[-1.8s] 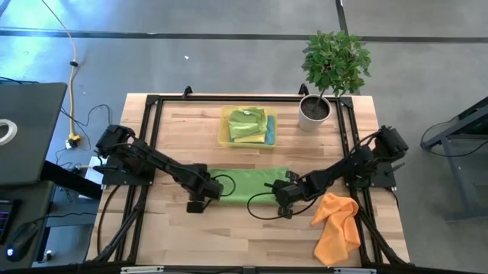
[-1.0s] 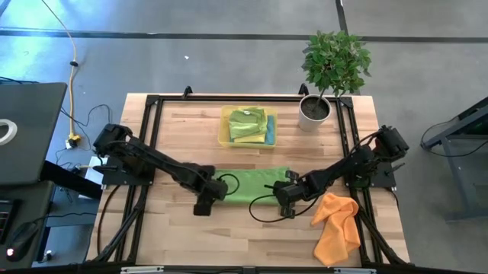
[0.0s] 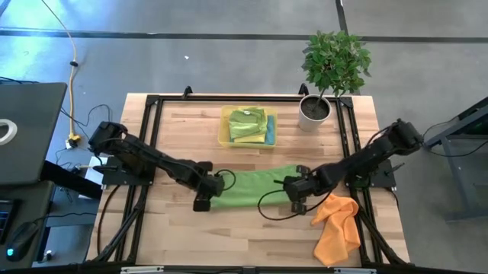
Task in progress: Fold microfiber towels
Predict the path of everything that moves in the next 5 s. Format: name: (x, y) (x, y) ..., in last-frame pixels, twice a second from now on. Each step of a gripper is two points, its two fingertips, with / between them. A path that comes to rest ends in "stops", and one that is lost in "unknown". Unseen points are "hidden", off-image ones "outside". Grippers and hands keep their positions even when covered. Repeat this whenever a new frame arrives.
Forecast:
green microfiber towel: (254, 187) (256, 187) (257, 188) (257, 188) (257, 189) (257, 190) (257, 191) (273, 189) (271, 189) (263, 191) (259, 191)
robot's left gripper: (210, 188)/(210, 193) (217, 186)/(216, 191) (215, 188)/(215, 193) (212, 193)/(213, 198) (213, 194)/(214, 199) (226, 194)/(227, 199) (230, 187)/(231, 193) (226, 187)/(226, 193) (225, 187)/(226, 193) stops
robot's right gripper: (290, 195)/(291, 190) (296, 185)/(298, 181) (298, 191)/(301, 188) (293, 182)/(302, 180) (289, 181)/(297, 179) (291, 183)/(295, 181) (296, 181)/(296, 181) (315, 177)/(315, 177) (295, 182)/(295, 182) (269, 187)/(269, 187) (255, 184)/(255, 184)

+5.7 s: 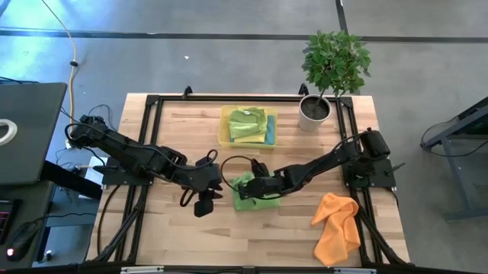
green microfiber towel: (255, 191) (253, 192) (253, 192) (253, 192) (253, 192) (249, 190) (243, 171) (241, 148) (240, 135) (239, 130) (241, 130)
robot's left gripper: (222, 191)/(222, 197) (221, 190)/(221, 196) (221, 190)/(221, 196) (224, 185)/(225, 191) (224, 184)/(225, 190) (224, 184)/(225, 190) (221, 181)/(221, 187) (212, 162)/(213, 168) (208, 148)/(209, 154) (208, 134)/(210, 140) (208, 133)/(210, 139)
robot's right gripper: (244, 189)/(244, 189) (239, 189)/(245, 187) (278, 181)/(286, 178) (271, 189)/(279, 187) (263, 188)/(271, 187) (267, 186)/(268, 186) (255, 164)/(255, 164) (248, 137)/(248, 137) (250, 122)/(250, 122) (243, 115)/(243, 115) (247, 120)/(247, 120)

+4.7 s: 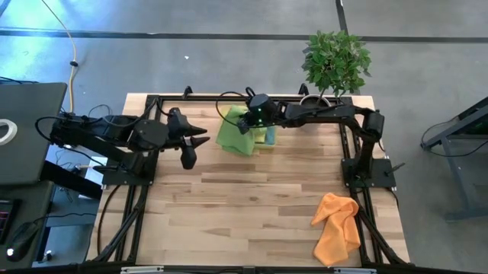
green microfiber towel: (238, 130) (242, 129) (243, 127) (245, 125) stops
orange microfiber towel: (337, 227) (337, 227) (337, 227) (337, 227) (337, 227) (337, 227) (337, 227) (337, 227) (336, 227) (322, 220) (283, 208)
robot's left gripper: (208, 132)/(210, 138) (207, 133)/(210, 139) (207, 133)/(210, 138) (207, 131)/(209, 137) (207, 130)/(209, 136) (207, 131)/(209, 136) (208, 138)/(210, 144) (208, 141)/(210, 147) (209, 141)/(210, 147) (211, 142)/(213, 146) (224, 156)/(227, 161)
robot's right gripper: (241, 116)/(241, 116) (250, 116)/(250, 116) (252, 116)/(252, 116) (248, 111)/(248, 110) (252, 102)/(253, 94) (263, 133)/(266, 126) (288, 179)/(290, 171) (322, 213)/(323, 205) (328, 210)/(328, 202) (312, 202)/(312, 202) (264, 189)/(264, 188)

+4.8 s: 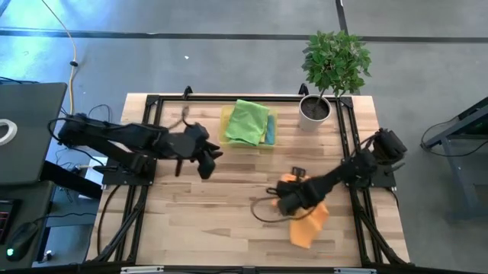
orange microfiber towel: (303, 209) (252, 206) (248, 203) (246, 202) (246, 202) (247, 202) (248, 203) (248, 203) (247, 203) (247, 200) (249, 197)
robot's left gripper: (220, 148)/(222, 153) (224, 163)/(227, 168) (221, 162)/(223, 168) (217, 165)/(218, 171) (217, 165)/(219, 171) (217, 165)/(219, 171) (217, 165)/(219, 171) (217, 167)/(218, 173) (216, 170)/(217, 176) (239, 169)/(240, 178) (256, 172)/(257, 181)
robot's right gripper: (287, 189)/(287, 188) (243, 181)/(244, 181) (244, 189)/(246, 182) (261, 208)/(262, 198) (261, 215)/(261, 204) (264, 213)/(265, 204) (268, 213)/(268, 209) (269, 211)/(270, 207) (272, 206)/(272, 206) (266, 188)/(266, 188) (264, 181)/(264, 181)

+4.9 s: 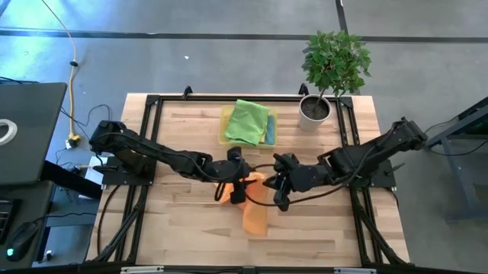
orange microfiber towel: (249, 198) (251, 193) (252, 192) (251, 191) (249, 191) (246, 177) (249, 142) (242, 167) (245, 194) stops
robot's left gripper: (256, 172)/(257, 181) (251, 172)/(252, 180) (235, 174)/(236, 182) (229, 187)/(231, 193) (223, 191)/(223, 192) (213, 156)/(213, 156) (203, 124)/(203, 124) (206, 172)/(206, 172) (207, 224)/(207, 224) (214, 198)/(214, 198) (210, 186)/(210, 186)
robot's right gripper: (263, 184)/(263, 184) (266, 175)/(266, 175) (266, 172)/(266, 172) (265, 171)/(265, 171) (269, 176)/(269, 176) (284, 164)/(284, 164) (290, 130)/(290, 130) (285, 173)/(285, 173) (287, 213)/(287, 213) (286, 205)/(286, 205) (284, 196)/(284, 196)

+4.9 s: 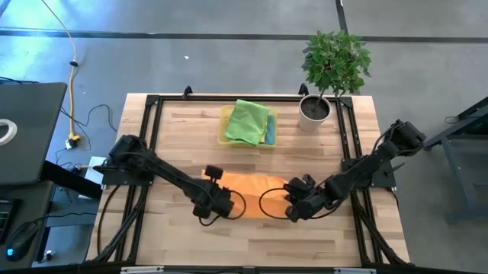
orange microfiber towel: (246, 195) (246, 192) (246, 191) (245, 191) (245, 190) (244, 190) (244, 190) (244, 188) (245, 187) (250, 188) (258, 188)
robot's left gripper: (211, 189)/(211, 189) (214, 177)/(214, 177) (216, 173)/(216, 173) (217, 172)/(217, 172) (218, 169)/(217, 171) (209, 173)/(207, 179) (216, 199)/(213, 205) (201, 193)/(199, 198) (194, 183)/(192, 188) (202, 189)/(199, 194) (215, 182)/(213, 188)
robot's right gripper: (285, 199)/(285, 199) (285, 189)/(285, 189) (286, 185)/(287, 184) (283, 194)/(287, 189) (282, 199)/(285, 195) (282, 199)/(285, 195) (282, 199)/(285, 195) (283, 198)/(287, 195) (285, 199)/(288, 195) (284, 200)/(286, 195) (283, 212)/(285, 209)

